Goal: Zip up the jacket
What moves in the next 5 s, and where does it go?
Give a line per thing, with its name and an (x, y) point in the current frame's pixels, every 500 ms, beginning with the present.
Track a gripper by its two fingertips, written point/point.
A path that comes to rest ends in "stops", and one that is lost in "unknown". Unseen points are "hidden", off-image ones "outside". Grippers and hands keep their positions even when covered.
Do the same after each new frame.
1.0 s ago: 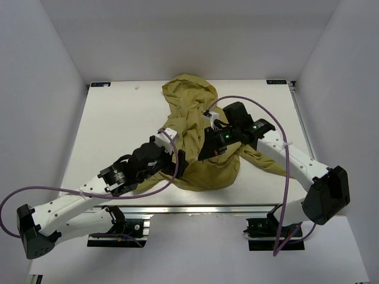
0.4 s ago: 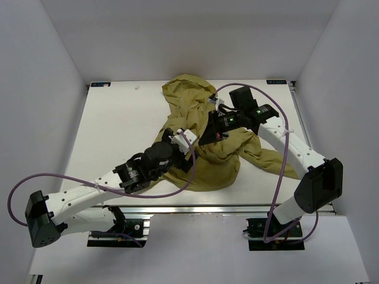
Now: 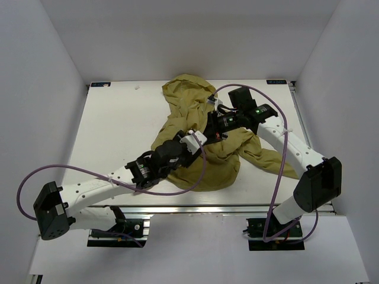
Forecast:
robot's left gripper: (186, 140)/(196, 150) (196, 143)/(196, 143) (194, 152)/(194, 152) (194, 162)/(194, 162) (189, 172)/(189, 172) (178, 166)/(196, 177) (179, 146)/(198, 158) (189, 140)/(202, 149) (193, 141)/(202, 149) (199, 143)/(199, 143) (201, 144)/(201, 144)
robot's right gripper: (198, 144)/(198, 144) (197, 143)/(197, 143) (195, 139)/(195, 139) (195, 146)/(195, 146) (195, 157)/(195, 157) (200, 147)/(200, 147) (197, 138)/(197, 138) (198, 139)/(198, 139) (199, 138)/(199, 138) (198, 139)/(198, 139) (199, 135)/(199, 135)

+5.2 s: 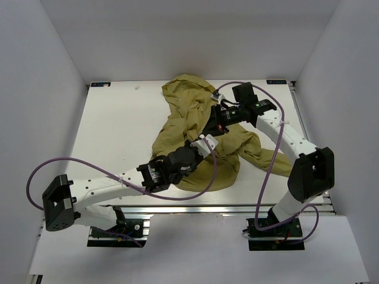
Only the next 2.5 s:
olive green hooded jacket: (205, 141) (206, 143) (208, 147) stops
robot's left gripper: (201, 146)/(201, 146) (203, 159)/(203, 159) (195, 186)/(195, 186) (197, 197)/(197, 197) (187, 200)/(201, 208) (139, 137)/(156, 129)
robot's right gripper: (200, 136)/(200, 136) (201, 137)/(201, 137) (195, 103)/(195, 103) (196, 95)/(196, 95) (197, 96)/(210, 95) (233, 111)/(250, 114)

